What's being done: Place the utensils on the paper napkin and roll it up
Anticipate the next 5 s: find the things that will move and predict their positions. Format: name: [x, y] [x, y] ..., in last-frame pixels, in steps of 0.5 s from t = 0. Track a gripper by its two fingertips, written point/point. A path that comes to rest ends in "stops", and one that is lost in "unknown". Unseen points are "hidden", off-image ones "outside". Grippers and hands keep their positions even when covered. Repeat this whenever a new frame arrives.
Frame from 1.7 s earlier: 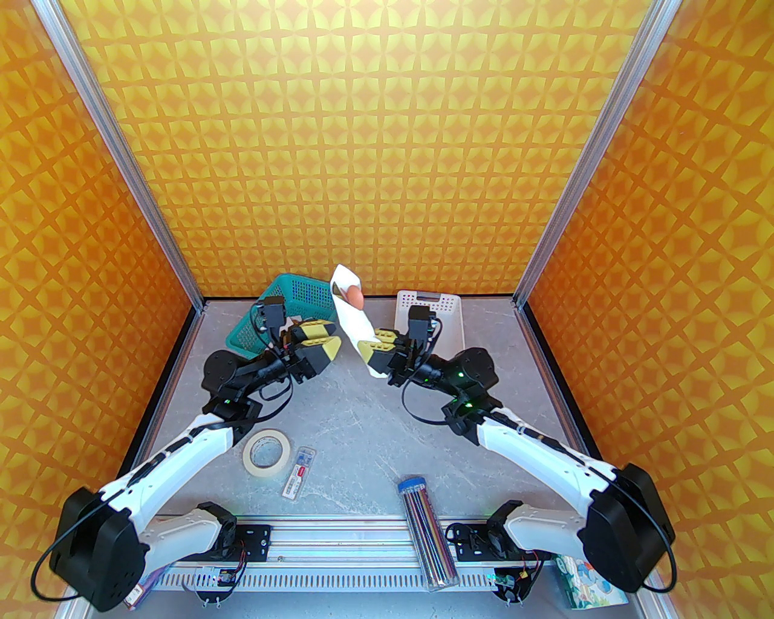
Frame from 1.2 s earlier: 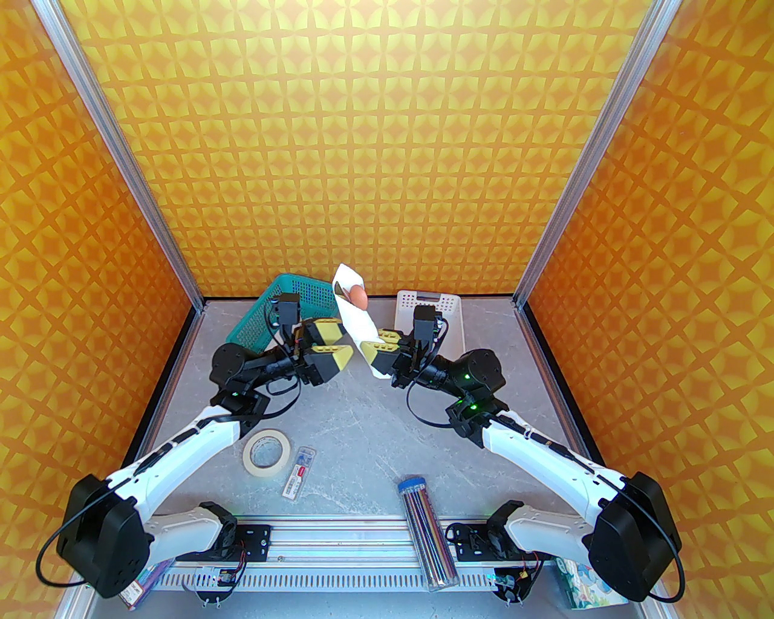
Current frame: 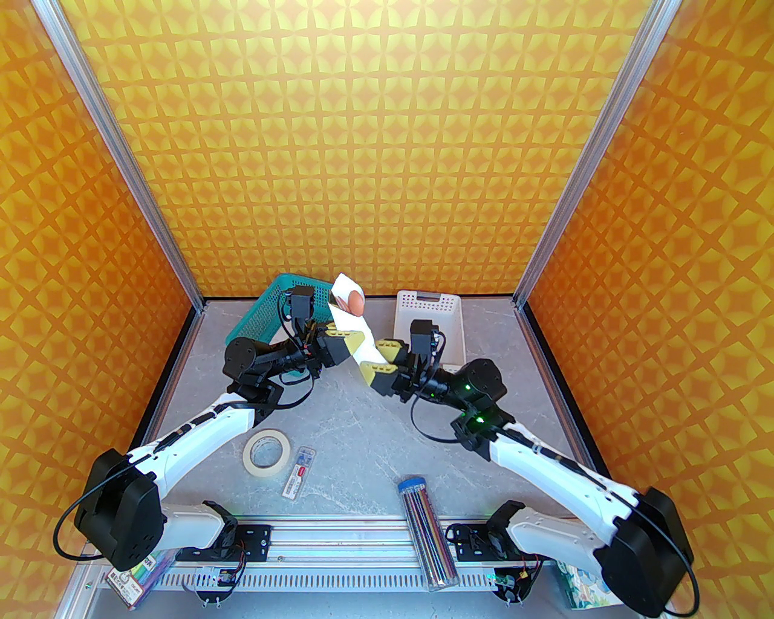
right gripper: [360, 365]/[374, 342] [379, 368]/[389, 350] [387, 370]/[395, 358] [381, 372]/[386, 364] [378, 375]/[382, 370] [381, 380]/[384, 375] [383, 386]/[387, 380] [379, 379]/[383, 374] [374, 372]/[378, 368] [375, 373]/[379, 369] [380, 380]/[384, 375]

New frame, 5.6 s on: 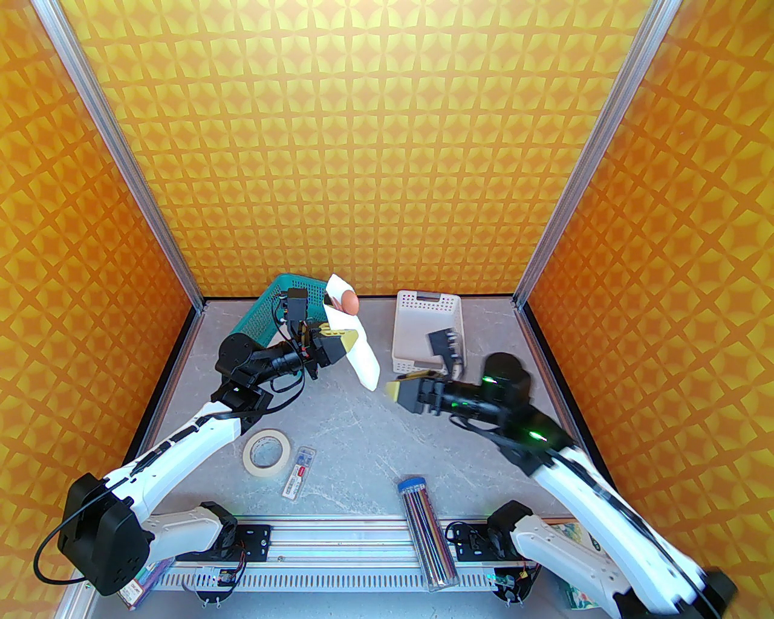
left gripper: [358, 332]/[353, 329] [358, 332]/[353, 328] [357, 332]/[352, 328] [356, 332]/[351, 327] [355, 335]/[348, 324] [354, 338]/[345, 320] [343, 340]/[337, 313] [348, 340]/[341, 313] [357, 336]/[349, 319] [358, 328]/[354, 323] [360, 328]/[356, 323]
right gripper: [386, 388]/[391, 382] [372, 385]/[384, 370] [359, 381]/[378, 358] [349, 377]/[372, 349] [351, 371]/[366, 352] [352, 364]/[361, 354] [355, 359]/[361, 353] [349, 356]/[356, 350] [344, 355]/[350, 349] [346, 355]/[352, 349] [352, 358]/[358, 352]

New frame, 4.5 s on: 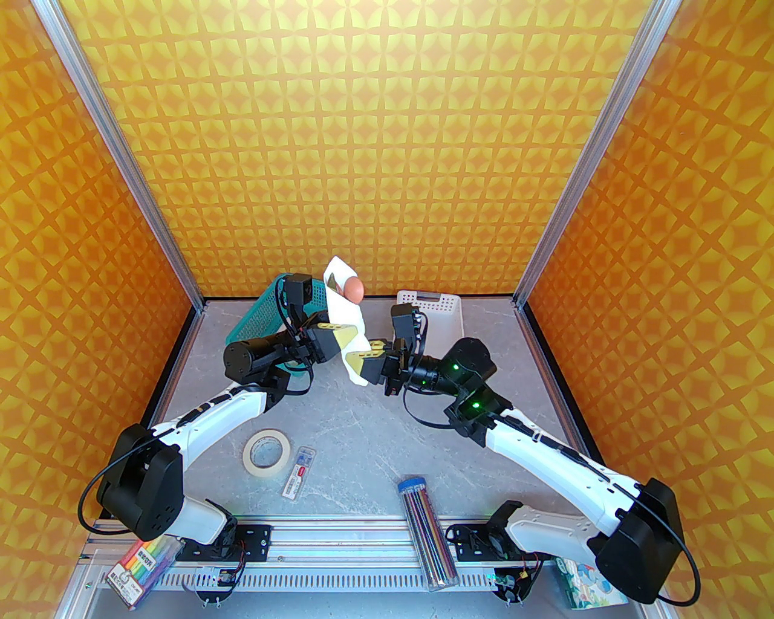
white paper napkin: [346, 320] [353, 323] [354, 326] [350, 315] [342, 314] [342, 316] [344, 319] [345, 321] [347, 321] [343, 318] [320, 313]
brown spoon: [356, 317] [362, 320] [363, 323] [359, 312] [350, 311] [350, 313] [352, 315] [353, 317] [356, 317] [351, 313] [327, 306]
left gripper: [358, 328]/[354, 323] [360, 328]/[356, 323] [344, 330]/[338, 312] [343, 340]/[339, 313] [352, 338]/[347, 325] [356, 337]/[350, 330] [357, 338]/[352, 332] [358, 339]/[353, 334] [359, 339]/[354, 334] [353, 335]/[349, 330] [328, 326]/[324, 322]
right gripper: [346, 355]/[352, 349] [352, 358]/[358, 352] [354, 361]/[360, 355] [347, 351]/[353, 346] [342, 352]/[348, 346] [342, 354]/[348, 348] [344, 355]/[350, 349] [345, 356]/[351, 350] [347, 357]/[353, 350] [349, 369]/[360, 351] [370, 370]/[386, 348]

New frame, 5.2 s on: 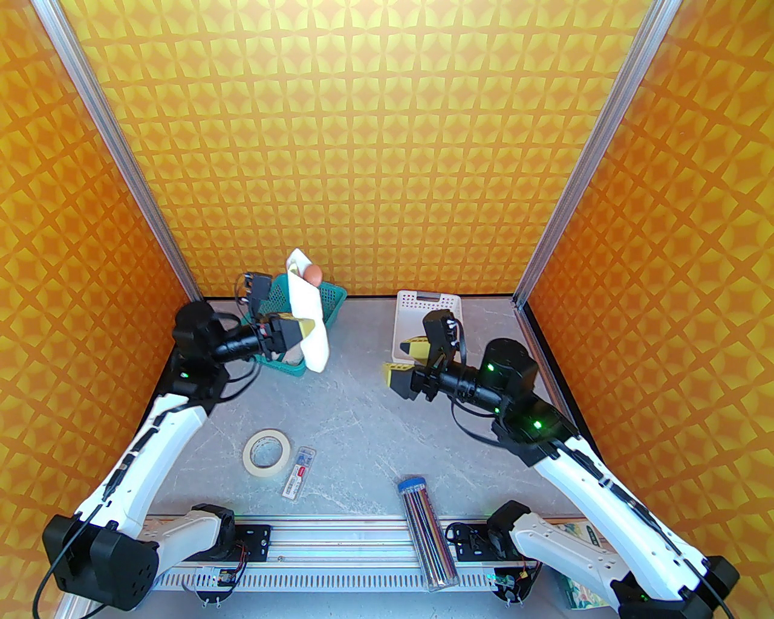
white paper napkin: [307, 311] [283, 306] [266, 305] [273, 318] [281, 332] [285, 338] stops
brown spoon: [313, 303] [288, 300] [271, 300] [278, 313] [285, 327] [290, 332] stops
left gripper: [314, 322]/[310, 318] [289, 313]/[285, 309] [271, 309]/[269, 305] [278, 321]/[276, 317] [285, 333]/[284, 328] [289, 339]/[288, 333] [291, 343]/[291, 333] [291, 342]/[290, 329] [288, 337]/[287, 325] [284, 329]/[280, 318] [274, 305]/[257, 298]
right gripper: [383, 366]/[400, 346] [390, 363]/[409, 346] [394, 361]/[416, 346] [391, 363]/[415, 349] [389, 364]/[414, 351] [388, 365]/[413, 352] [387, 365]/[412, 353] [386, 364]/[411, 353] [386, 364]/[411, 353] [389, 362]/[415, 352] [406, 353]/[437, 347]

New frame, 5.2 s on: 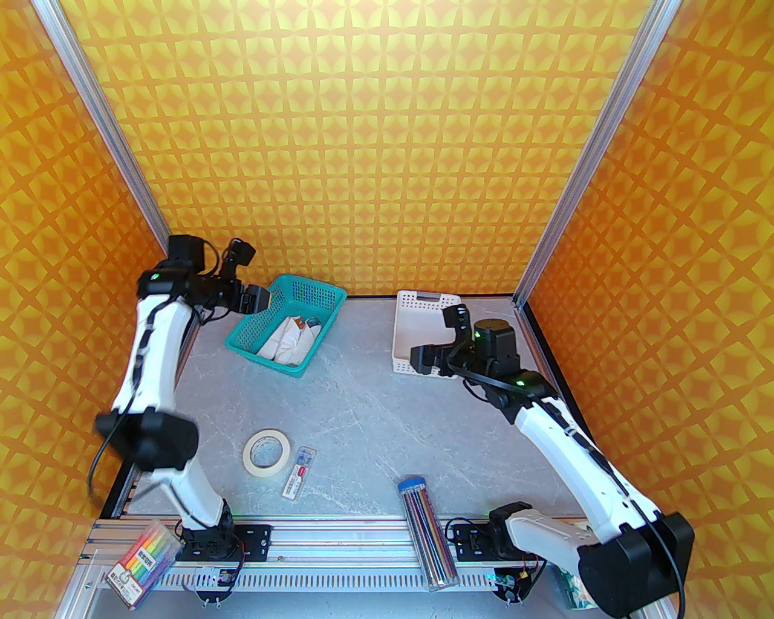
left gripper: [271, 297]/[249, 291] [256, 309]/[220, 299] [242, 341]/[202, 342] [235, 363]/[197, 370] [234, 365]/[196, 374] [233, 366]/[195, 374] [231, 366]/[194, 375] [230, 370]/[193, 379] [230, 379]/[196, 387] [237, 376]/[204, 380] [247, 374]/[214, 377]
right gripper: [411, 351]/[444, 346] [429, 351]/[465, 348] [444, 367]/[483, 368] [451, 382]/[489, 385] [454, 382]/[490, 387] [452, 378]/[487, 381] [450, 374]/[484, 374] [446, 368]/[479, 369] stops

